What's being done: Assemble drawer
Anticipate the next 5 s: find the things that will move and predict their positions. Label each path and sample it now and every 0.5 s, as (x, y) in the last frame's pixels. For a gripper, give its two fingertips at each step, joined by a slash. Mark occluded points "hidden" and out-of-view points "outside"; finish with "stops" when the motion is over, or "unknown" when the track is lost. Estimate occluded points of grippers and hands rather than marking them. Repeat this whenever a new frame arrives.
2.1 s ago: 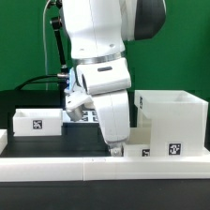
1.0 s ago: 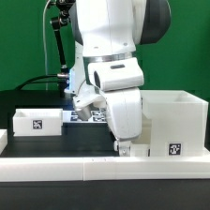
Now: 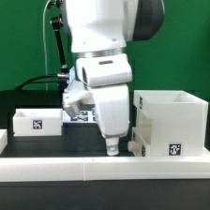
gripper: (113, 152)/(106, 139) (86, 136)/(84, 126) (66, 119)/(67, 111) (62, 119)/(65, 110) (51, 117)/(68, 109) (47, 113)/(72, 106) (46, 113)/(76, 107) (42, 109)/(71, 105) (41, 109)/(69, 106) (48, 113)/(75, 110) (47, 122)/(74, 119)

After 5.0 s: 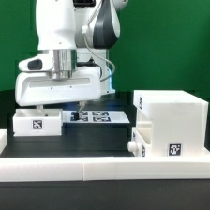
white drawer with knob: (38, 122) (38, 122) (41, 123) (56, 121) (64, 120) (69, 118) (77, 118) (85, 119) (91, 122) (94, 122) (99, 122)
gripper: (47, 122)/(74, 119) (51, 125)/(68, 123) (58, 124)/(60, 124) (67, 124)/(69, 124) (81, 114)/(83, 114) (82, 114)/(84, 113) (78, 113)/(79, 113) (76, 115)/(76, 114) (81, 118)/(81, 118) (85, 118)/(85, 118) (87, 119)/(87, 118)

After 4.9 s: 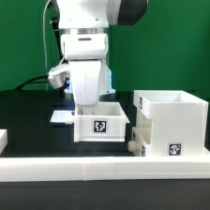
white drawer with knob: (98, 122) (103, 122) (107, 123) (111, 124) (115, 125) (118, 125) (120, 125) (122, 126) stops
gripper: (87, 119)/(87, 118) (90, 119)/(90, 118) (91, 121)/(91, 120) (95, 121)/(95, 121) (99, 122)/(99, 121) (103, 122)/(102, 121) (103, 122)/(102, 122) (106, 122)/(106, 121) (108, 123)/(107, 122) stops

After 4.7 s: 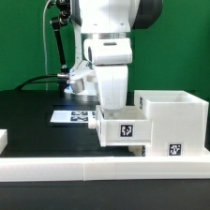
white drawer with knob: (123, 126) (124, 125) (127, 125) (133, 125) (134, 125) (134, 125) (134, 125) (134, 125) (134, 125) (134, 125) (137, 125)
gripper: (108, 123)/(107, 122) (108, 123)/(107, 122) (112, 122)/(111, 121) (118, 122)/(118, 122) (120, 125)/(117, 119) (121, 110)/(116, 101) (102, 102)/(99, 93) (85, 117)/(83, 106) (92, 132)/(89, 119) (105, 133)/(101, 121) (111, 134)/(107, 121)

